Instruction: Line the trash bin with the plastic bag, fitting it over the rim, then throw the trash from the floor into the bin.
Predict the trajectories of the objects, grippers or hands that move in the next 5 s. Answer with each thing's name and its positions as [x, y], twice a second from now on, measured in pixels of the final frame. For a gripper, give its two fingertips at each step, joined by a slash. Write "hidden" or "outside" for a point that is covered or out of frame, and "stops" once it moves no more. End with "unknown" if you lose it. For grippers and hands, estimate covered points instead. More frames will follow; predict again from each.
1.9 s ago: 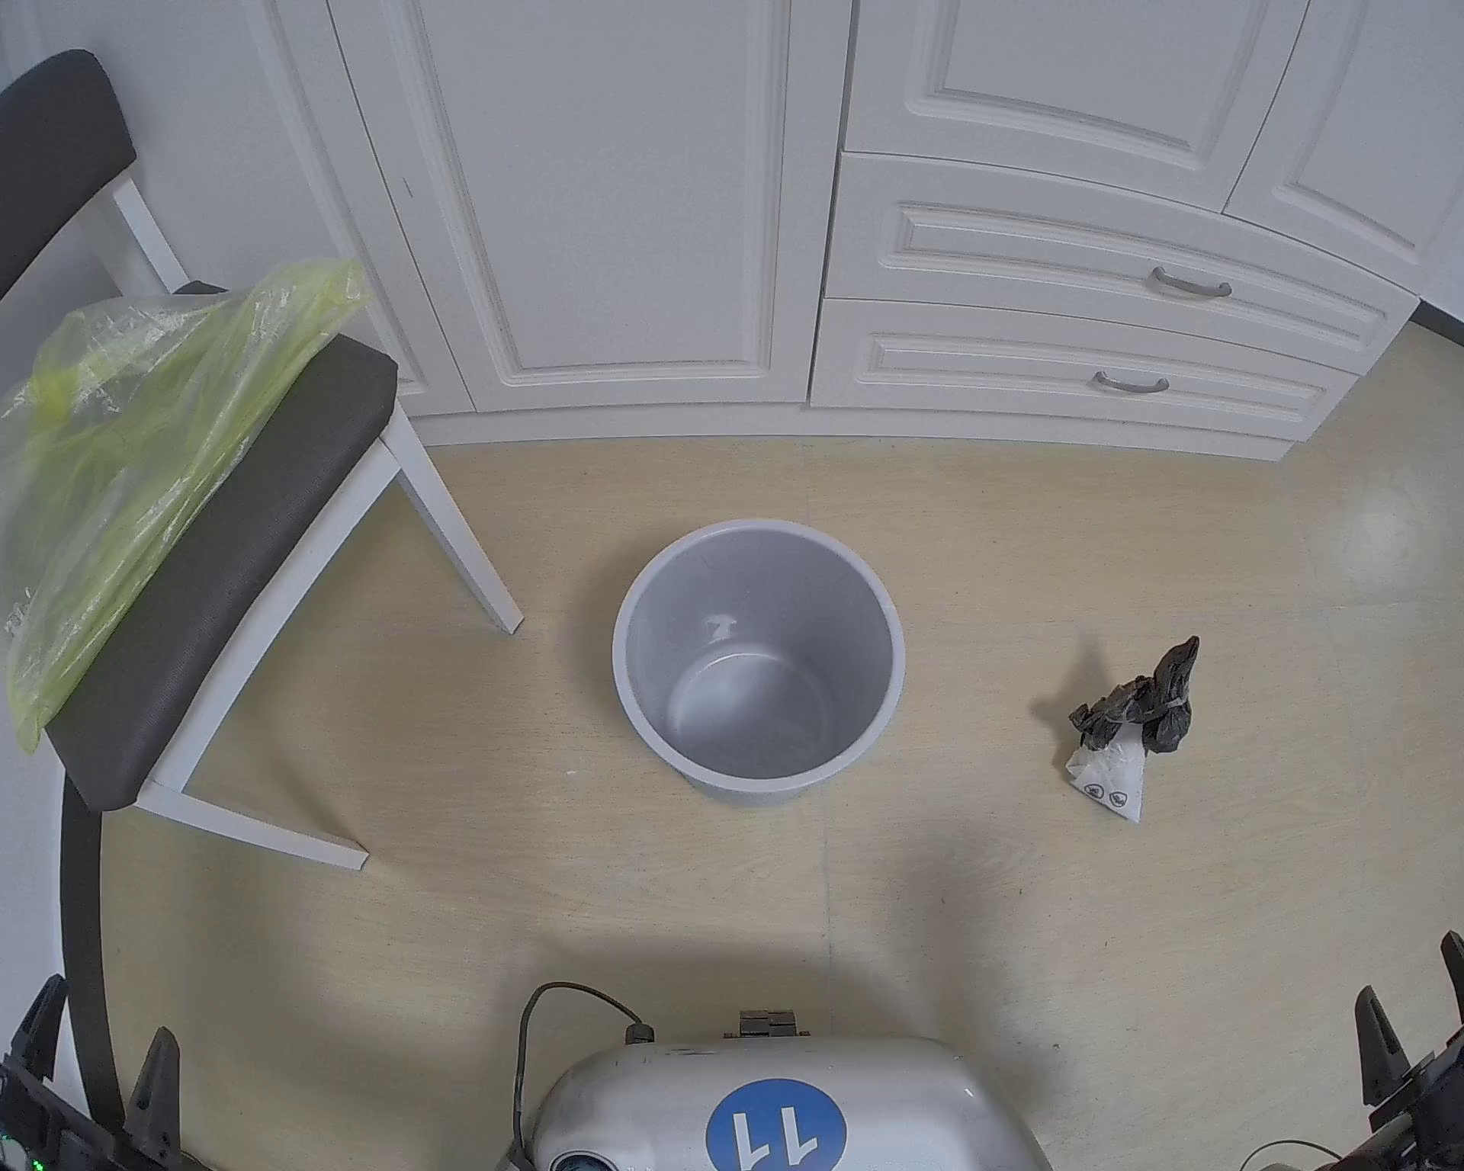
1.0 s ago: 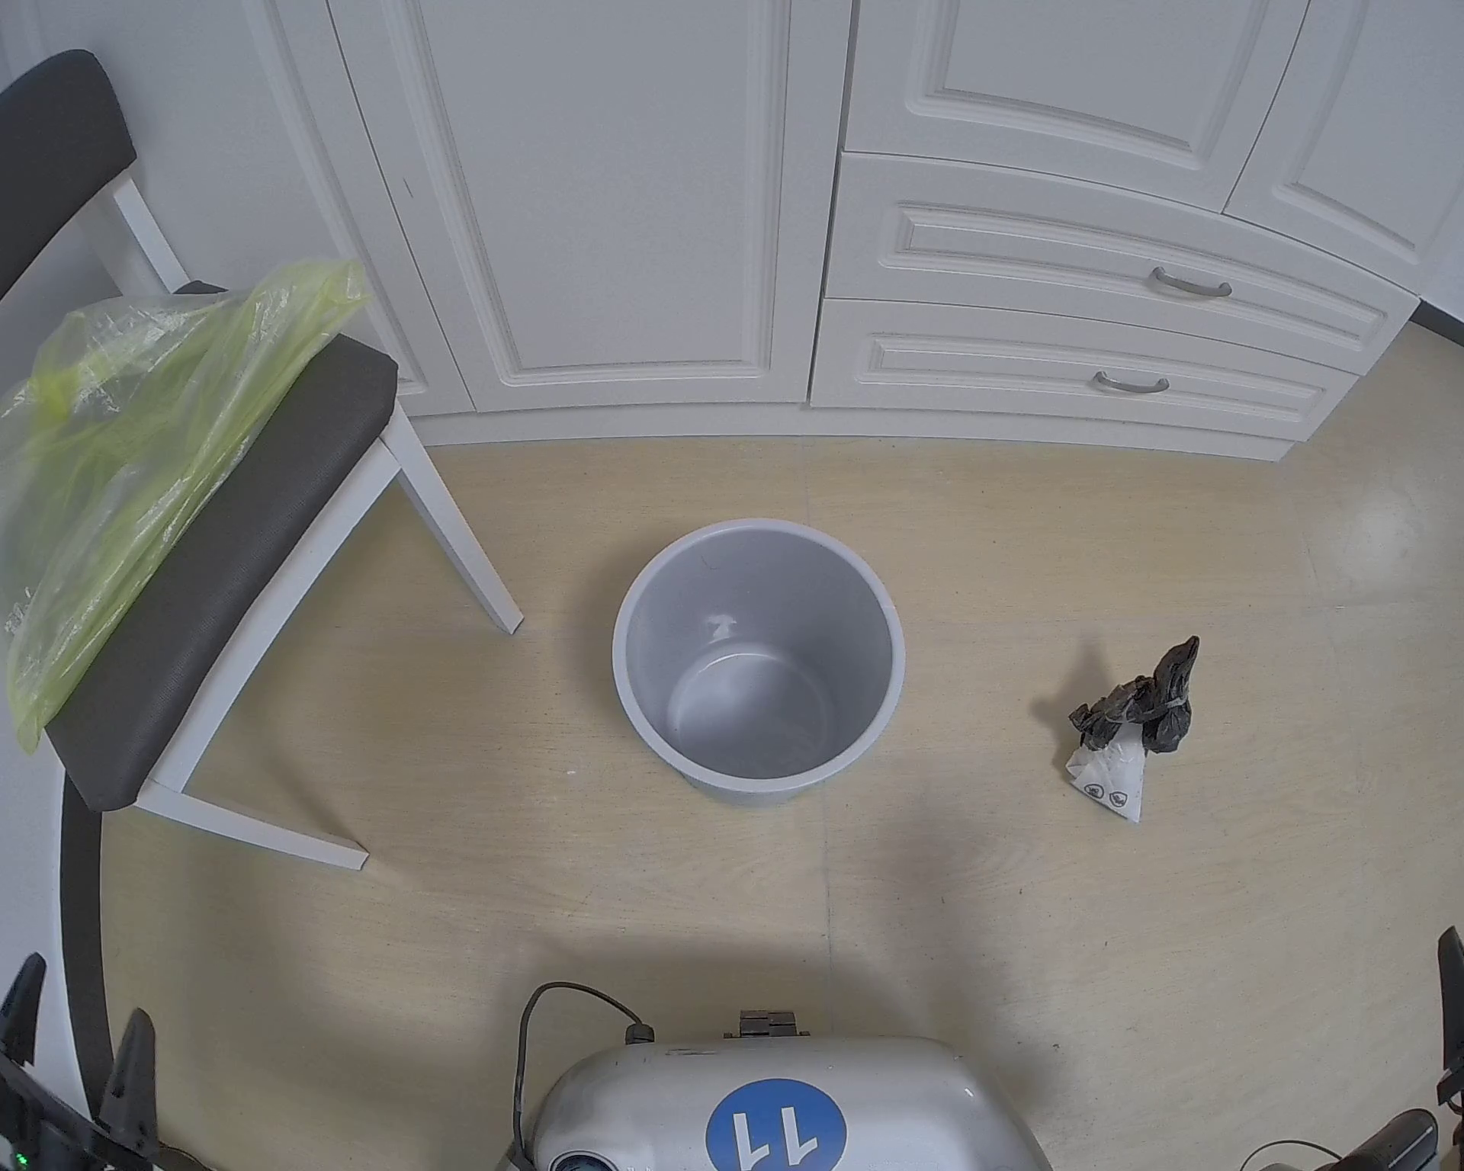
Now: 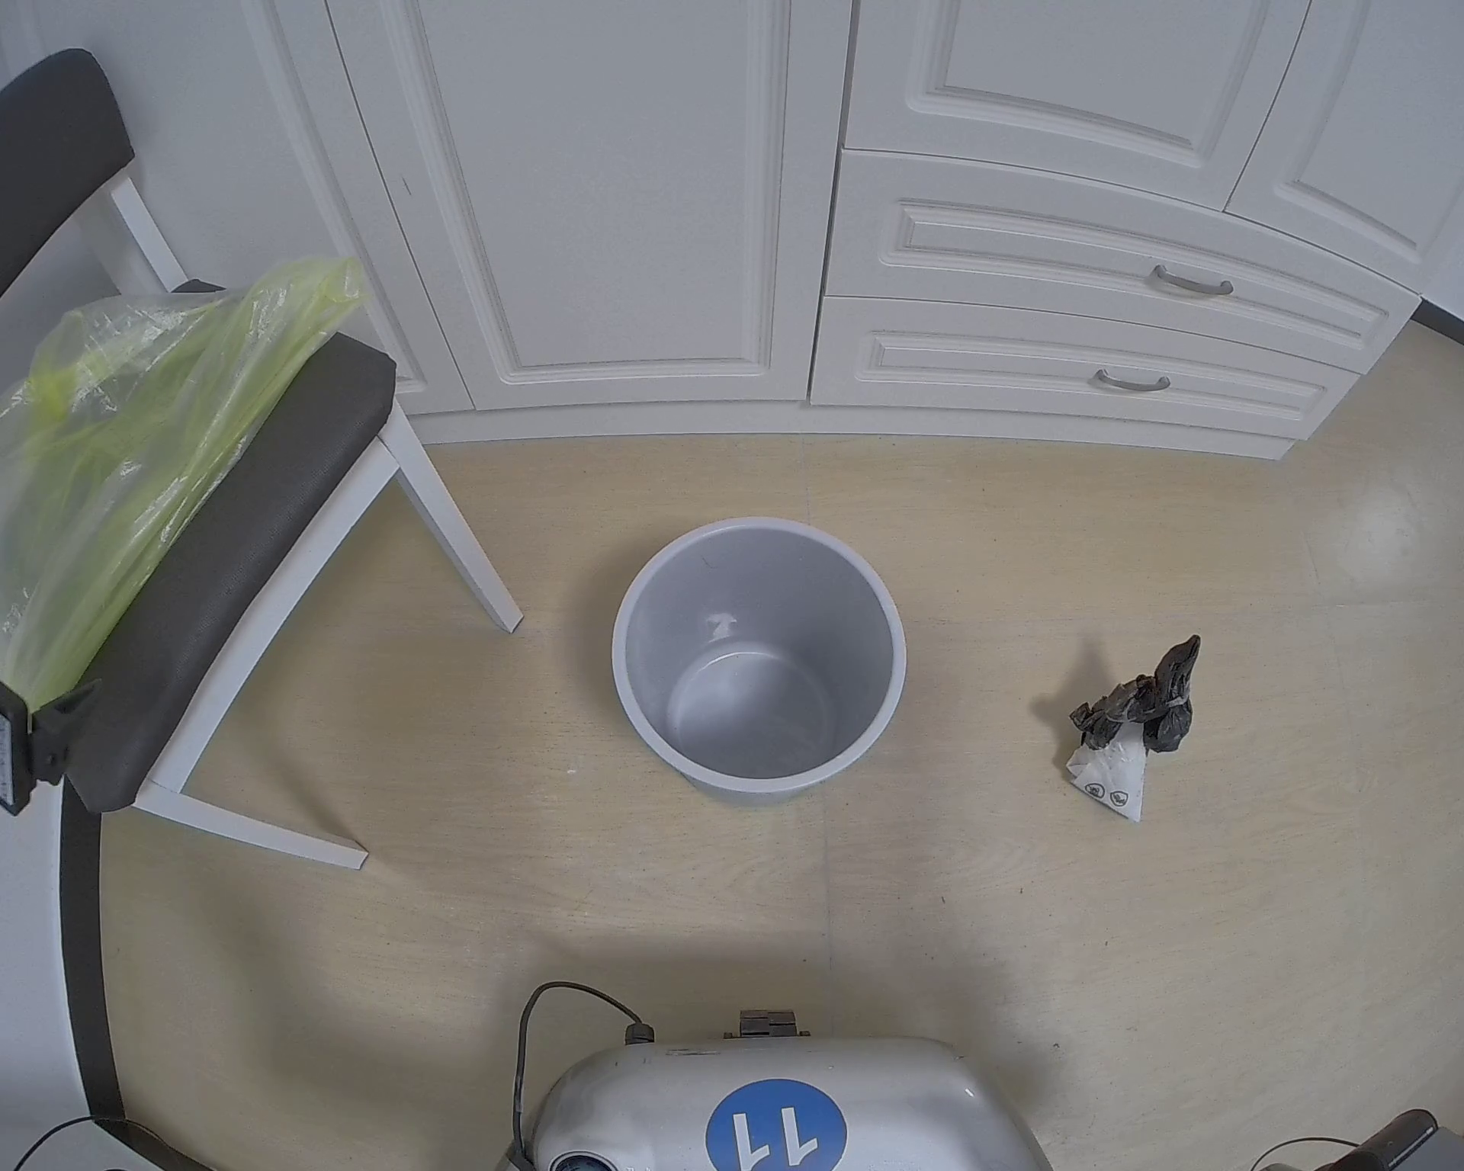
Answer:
robot's left gripper: outside/[92, 689] [15, 570]/[117, 648] [6, 561]/[102, 627] outside/[6, 585] outside outside/[10, 757] outside/[24, 779] outside/[23, 770] outside/[17, 737] outside/[23, 691] outside/[26, 729]
robot's right gripper: outside outside outside outside outside outside outside outside outside [1462, 774]/outside [1461, 777]/outside

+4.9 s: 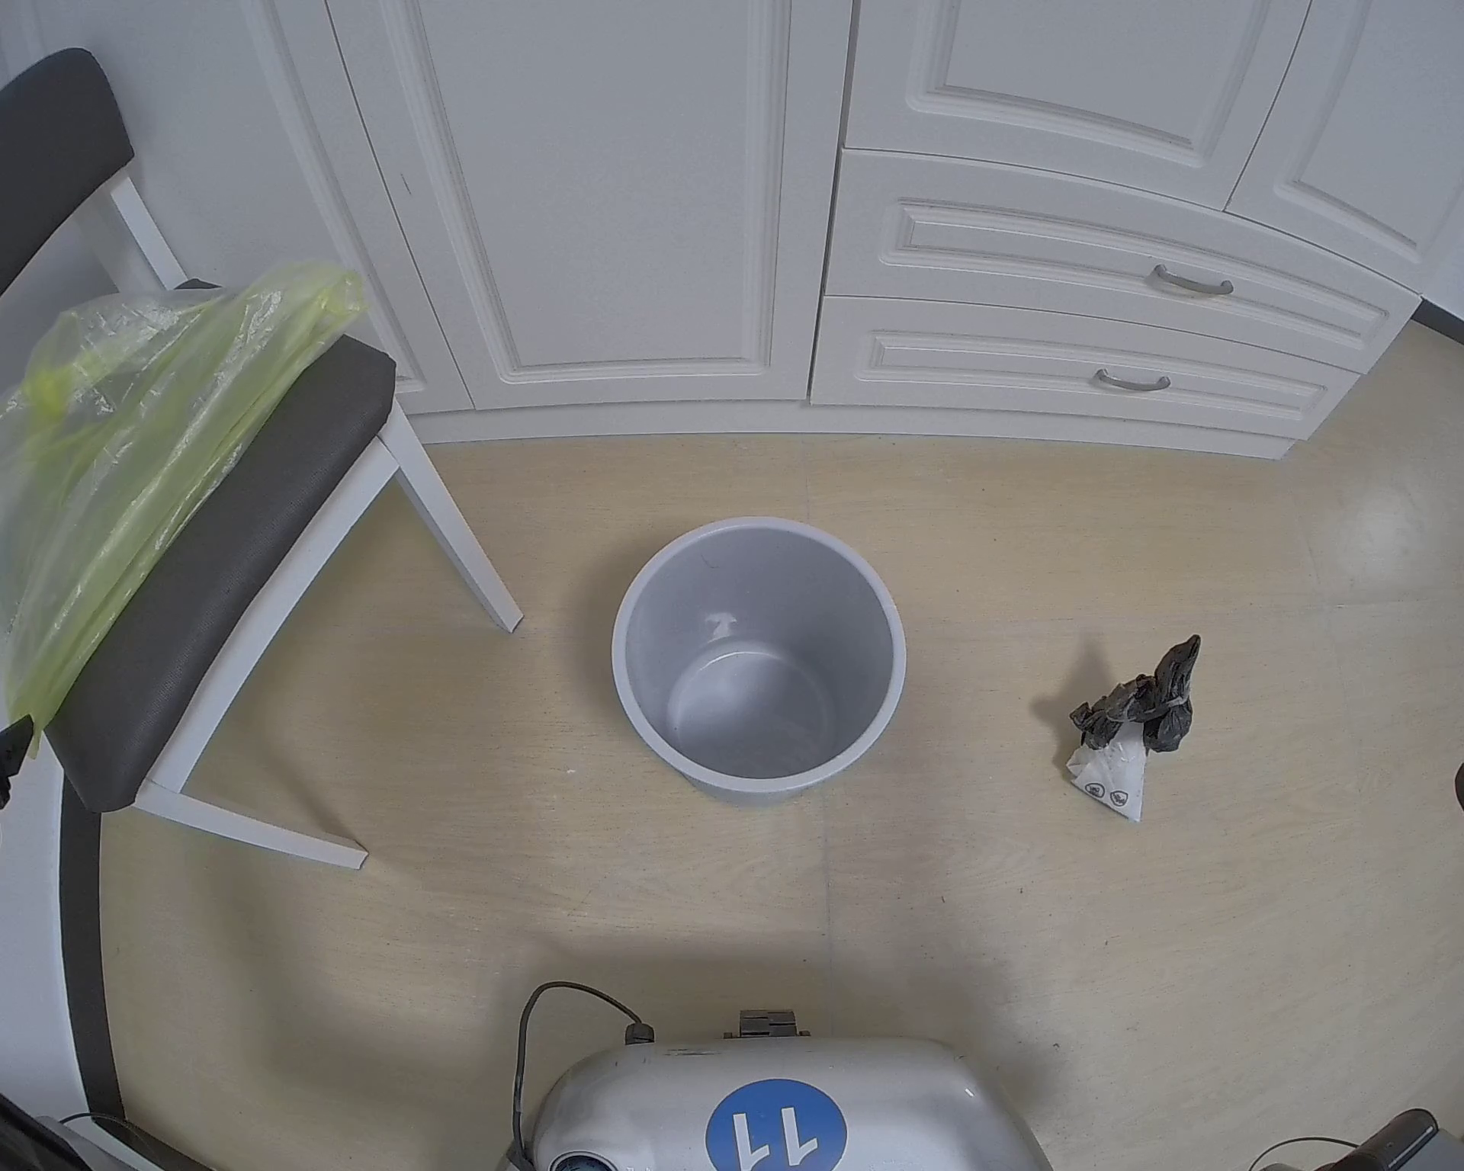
yellow plastic bag: [140, 451] [137, 449] [135, 446] [135, 447] [133, 446] [128, 446] [124, 450] [137, 448] [131, 396] [149, 439] [196, 569]
robot's left gripper: outside/[25, 724] outside/[0, 686] outside outside/[20, 715] outside outside outside outside outside outside outside
robot's right gripper: [1462, 776]/outside [1462, 776]/outside outside outside outside outside outside [1454, 790]/outside [1437, 801]/outside [1444, 679]/[1456, 610] [1403, 623]/[1413, 581]

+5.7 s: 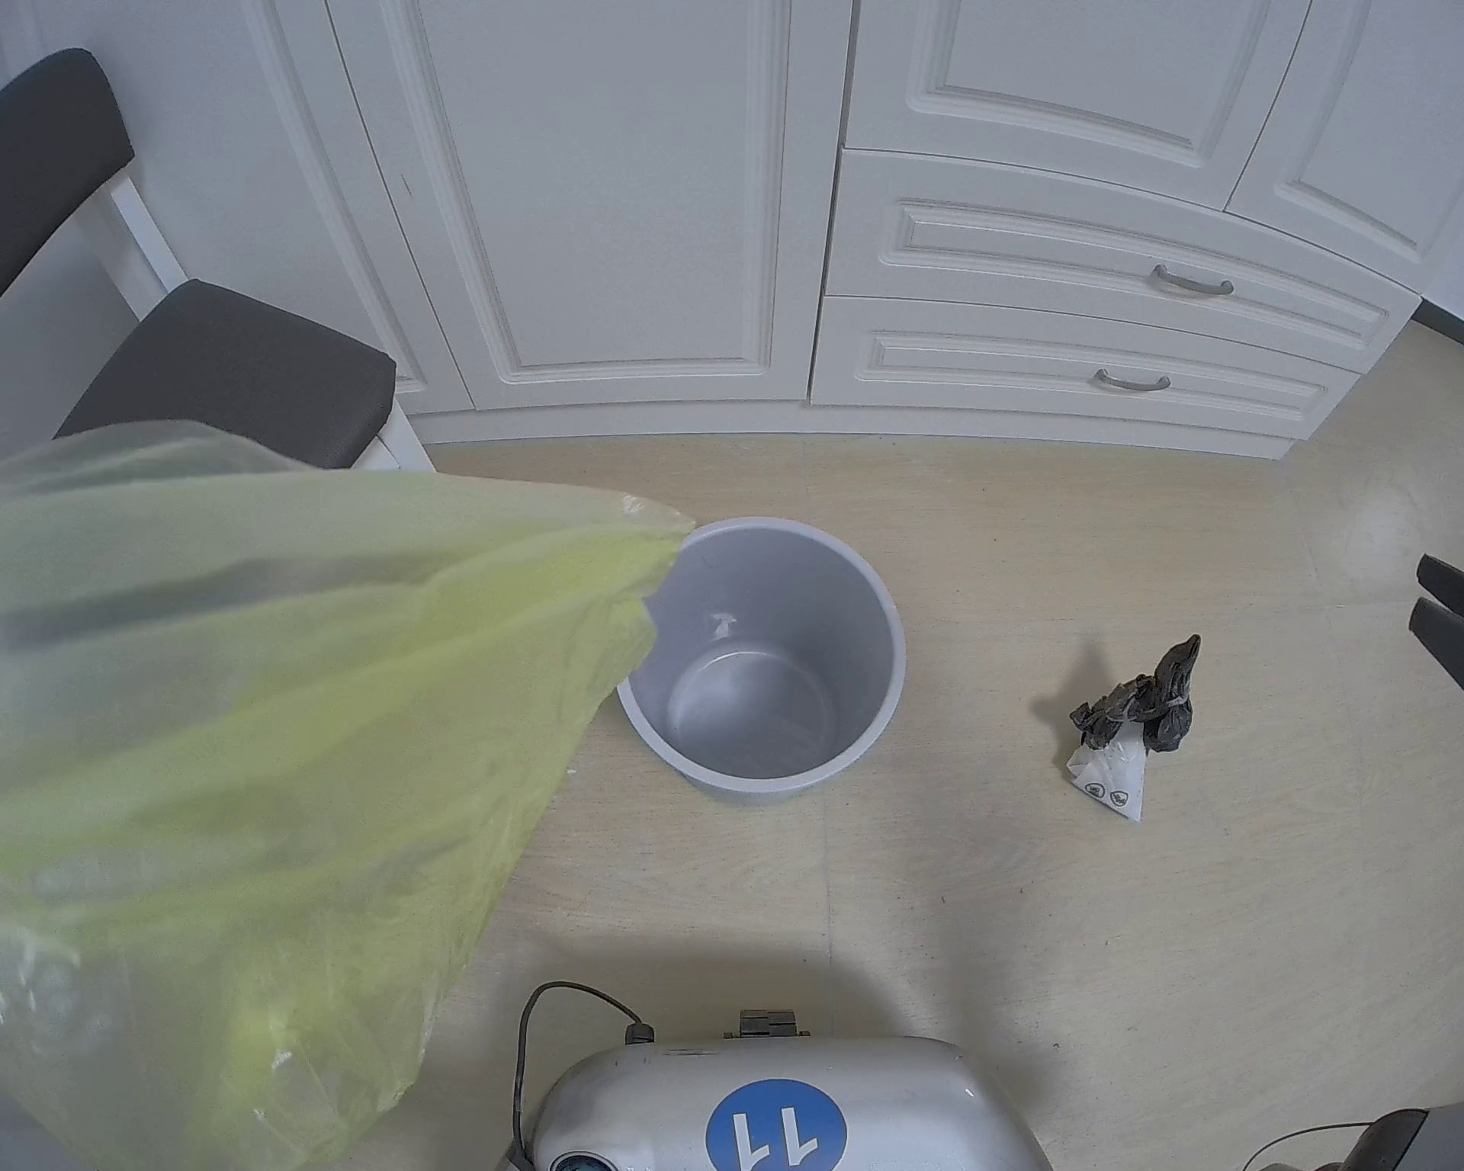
yellow plastic bag: [261, 750] [535, 956] [492, 1080] [252, 1098] [206, 1041] [210, 1023] [165, 1008] [179, 908] [242, 752] [294, 630] [331, 560]
robot's left gripper: outside outside [21, 1042]/[28, 1058] outside outside outside outside outside [152, 259]/[157, 257] [69, 160]/[72, 154] [29, 133]/[31, 126]
robot's right gripper: [1417, 619]/[1422, 574] [1454, 618]/[1449, 569] outside/[1460, 561] outside outside/[1462, 566] outside [1422, 615]/[1439, 559] [1338, 573]/[1382, 549] [1034, 570]/[1136, 554] [714, 721]/[877, 709] [647, 811]/[812, 785]

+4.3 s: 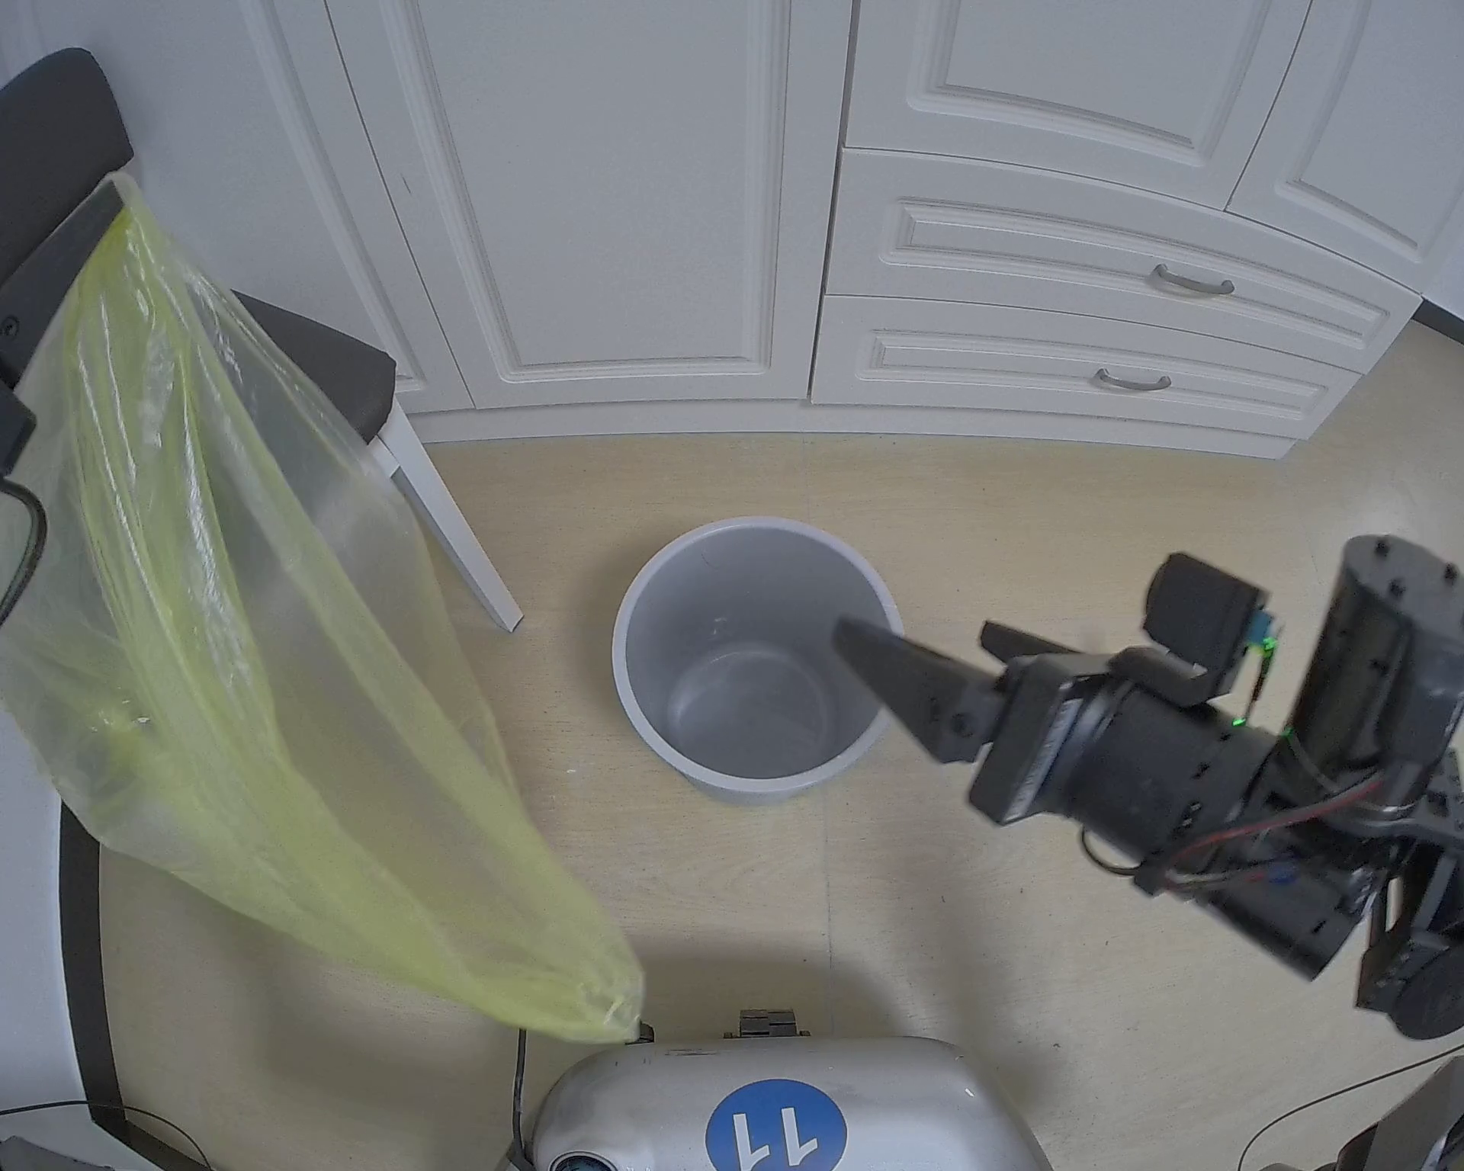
yellow plastic bag: [279, 659] [317, 588] [354, 517] [345, 483] [325, 457] [302, 461] [293, 485] [288, 506] [288, 498] [288, 490] [288, 485]
robot's left gripper: [112, 195]/[116, 190] [42, 141]/[45, 134] [17, 123]/[19, 116] [12, 119]/[14, 112] outside outside outside outside outside outside outside
robot's right gripper: [843, 636]/[984, 639] [657, 781]/[824, 759] [606, 896]/[782, 848] [606, 781]/[780, 770] [615, 717]/[776, 725] [614, 697]/[737, 738] [614, 706]/[733, 742] [581, 812]/[707, 814] [579, 851]/[703, 849] [575, 818]/[699, 823] [572, 783]/[692, 797]

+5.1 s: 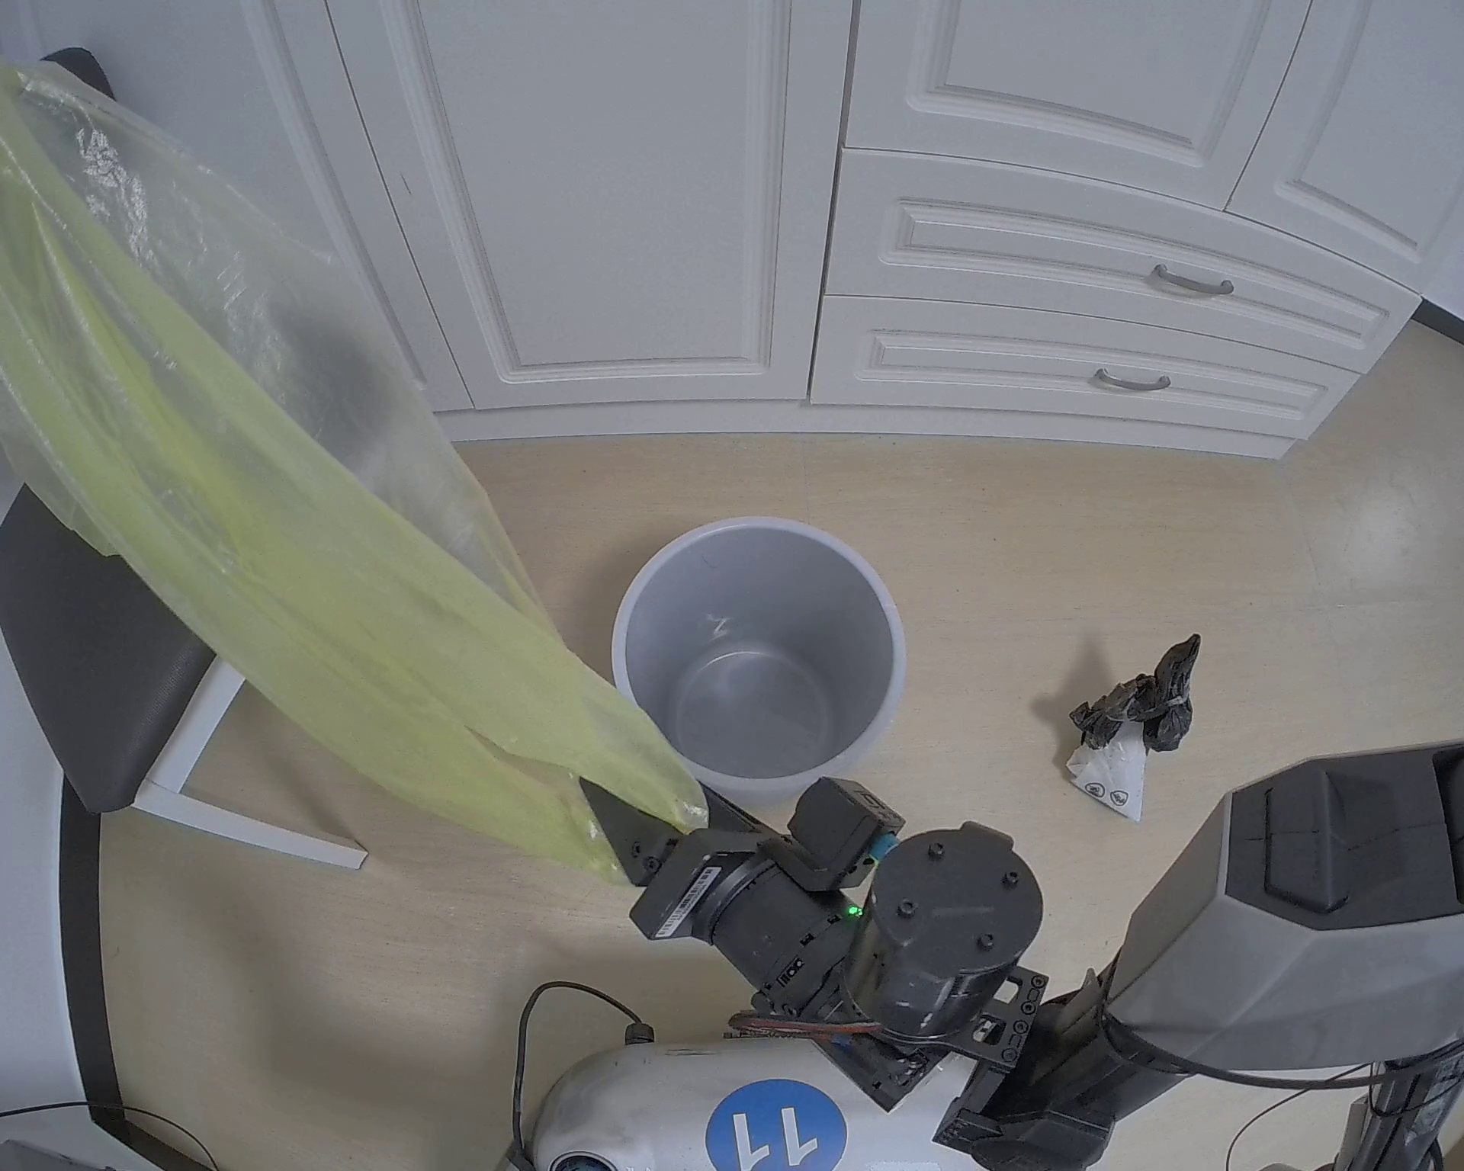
yellow plastic bag: [288, 485] [389, 480] [590, 585] [762, 568] [791, 550] [771, 572] [789, 603] [832, 621] [812, 603] [776, 676] [772, 710]
robot's left gripper: outside [18, 125]/[16, 118] [230, 310]/[233, 307] [355, 452]/[361, 450] [369, 447]/[376, 445] [375, 452]/[381, 450] [412, 450]/[418, 448] [518, 406]/[526, 404] [628, 442]/[637, 441] [671, 492]/[680, 491] [672, 473]/[678, 469]
robot's right gripper: [589, 778]/[679, 790] [708, 668]/[715, 668] [910, 620]/[917, 620] [1131, 592]/[1137, 591] [1172, 595]/[1176, 594] [1157, 650]/[1162, 648] [1155, 626]/[1160, 624] [1102, 535]/[1108, 533] [1000, 585]/[1006, 583] [931, 683]/[937, 680] [959, 668]/[965, 666]

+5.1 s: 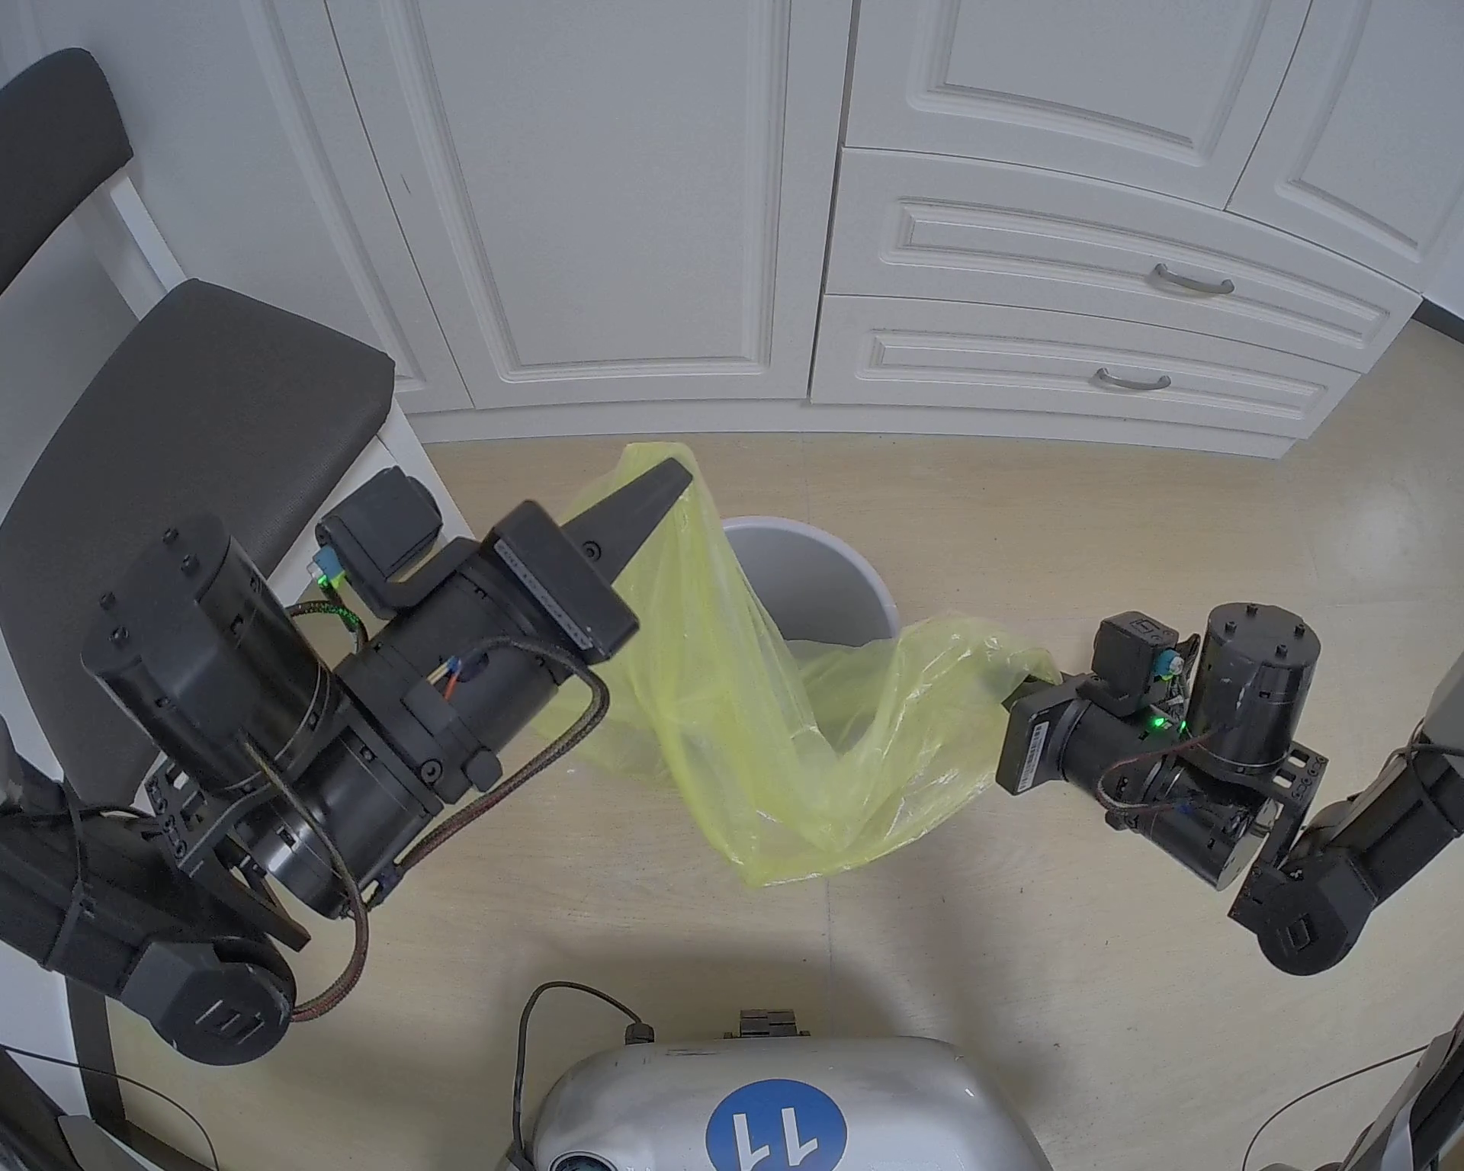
yellow plastic bag: [780, 704] [823, 704] [816, 695] [749, 672] [733, 664] [759, 656] [784, 647] [795, 649] [791, 666] [789, 670] [789, 699]
robot's left gripper: [677, 474]/[683, 469] [720, 500]/[726, 496] [671, 499]/[676, 495] [591, 523]/[595, 520] [574, 525]/[578, 522] [602, 495]/[605, 491] [660, 578]/[665, 576] [629, 609]/[635, 607] [556, 652]/[562, 653] [504, 666]/[510, 668] [493, 693]/[498, 695]
robot's right gripper: [978, 667]/[983, 665] [1037, 644]/[1042, 642] [995, 648]/[1001, 646] [800, 681]/[806, 680] [843, 643]/[848, 643] [926, 568]/[930, 569] [967, 567]/[971, 568] [971, 570]/[976, 571] [1024, 645]/[1029, 644] [1075, 708]/[1080, 705] [1078, 753]/[1083, 749]

